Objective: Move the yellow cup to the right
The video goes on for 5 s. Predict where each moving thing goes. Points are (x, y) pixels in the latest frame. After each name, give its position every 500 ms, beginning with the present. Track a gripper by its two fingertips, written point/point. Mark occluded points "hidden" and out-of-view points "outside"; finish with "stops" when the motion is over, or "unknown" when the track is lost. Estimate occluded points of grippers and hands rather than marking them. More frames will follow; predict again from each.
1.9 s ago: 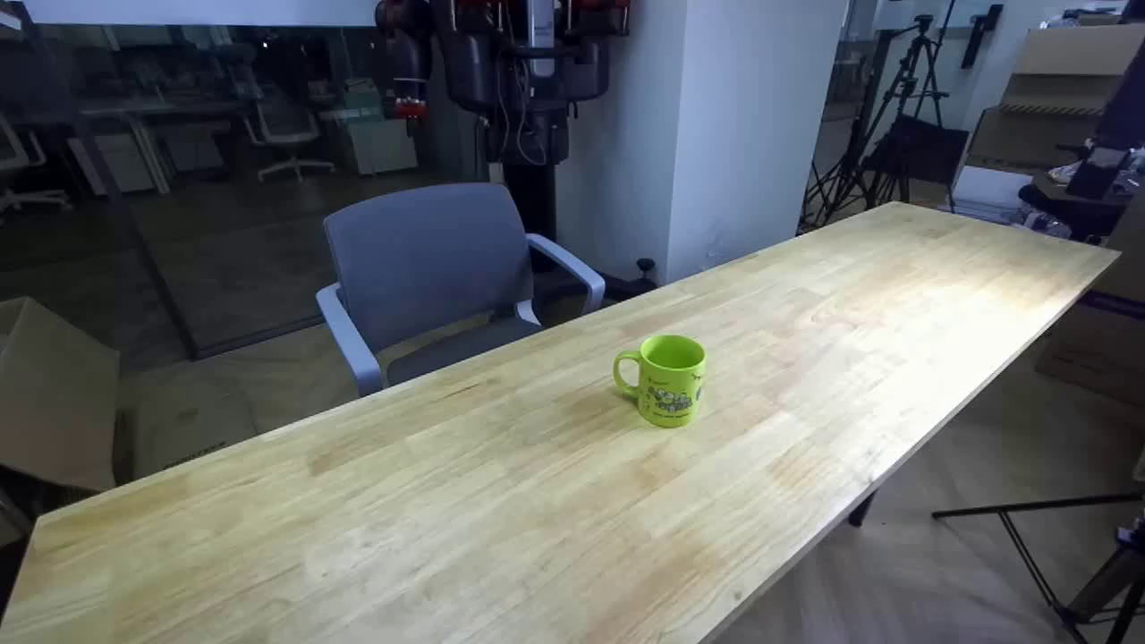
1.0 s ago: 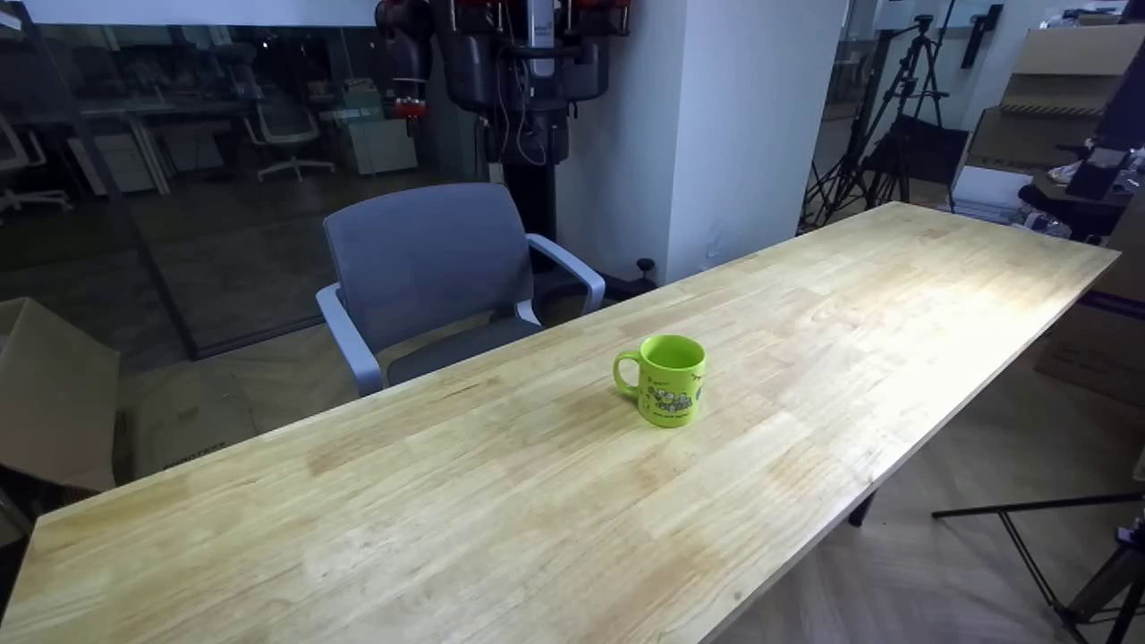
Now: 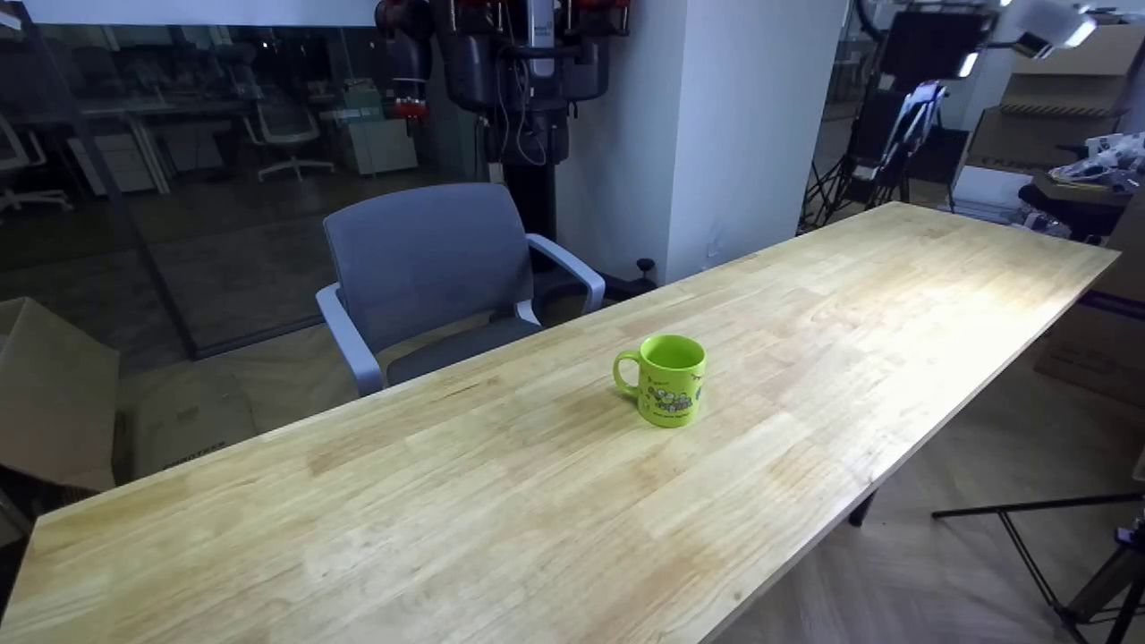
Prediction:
gripper: (890, 182)/(863, 197) (789, 193)/(758, 222) (773, 210)/(748, 239) (754, 261)/(739, 294) (729, 280)/(724, 316) (730, 287)/(724, 323) (710, 297)/(702, 332) (673, 305)/(662, 338) (674, 316)/(661, 348) (689, 329)/(676, 359) (687, 346)/(681, 361)

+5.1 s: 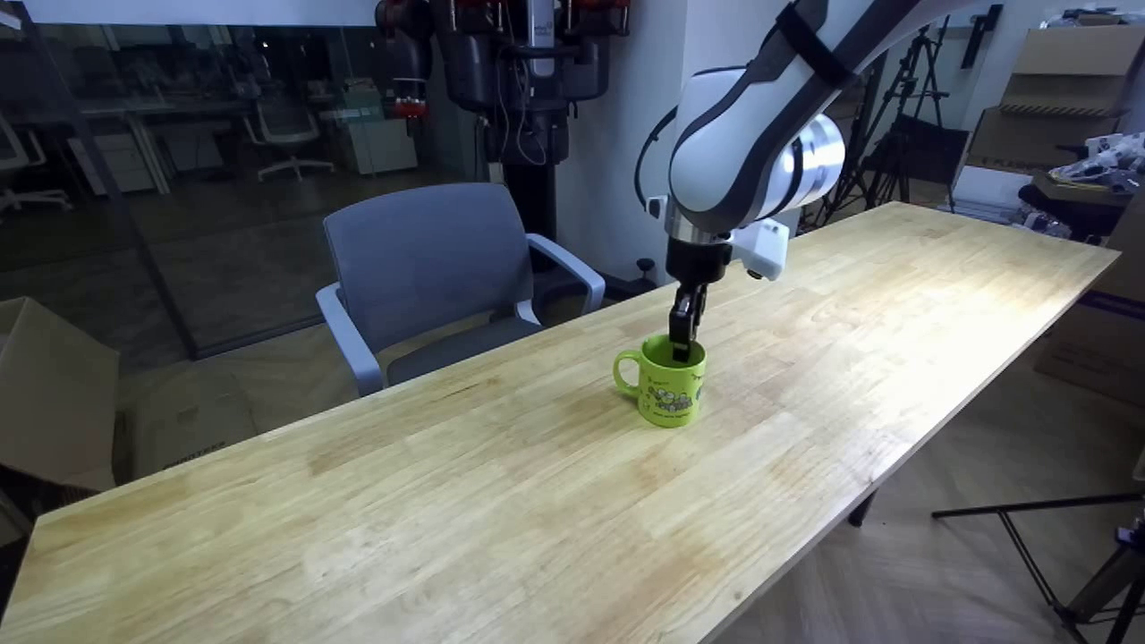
yellow-green printed mug: (667, 379) (671, 383) (708, 383) (749, 383) (765, 373) (780, 361) (789, 357) (793, 356) (799, 355) (806, 340) (800, 325)
gripper: (686, 347)/(681, 360) (682, 356)/(681, 359) (693, 359)/(692, 362) (763, 356)/(762, 360) (783, 344)/(780, 346) (804, 339)/(801, 341) (813, 338)/(809, 340) (816, 338)/(814, 340) (819, 341)/(816, 343) (838, 324)/(834, 326) (827, 311)/(823, 312)

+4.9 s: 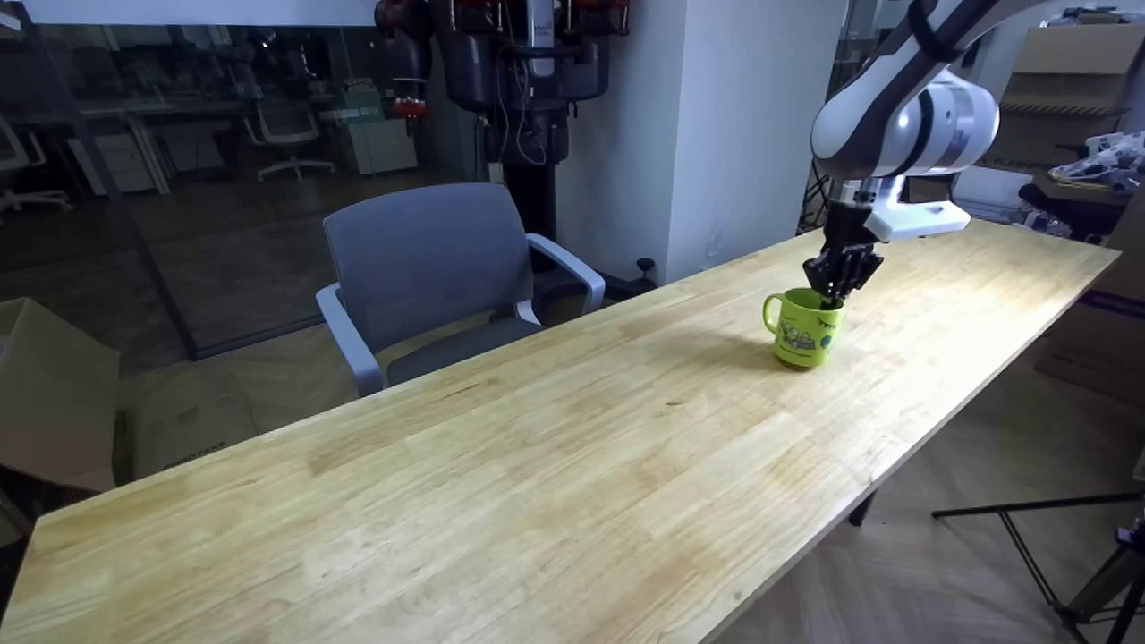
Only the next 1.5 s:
yellow-green printed mug: (803, 327) (790, 320) stops
gripper: (834, 314)/(829, 315) (815, 307)/(810, 308) (810, 305)/(805, 306) (815, 293)/(793, 296)

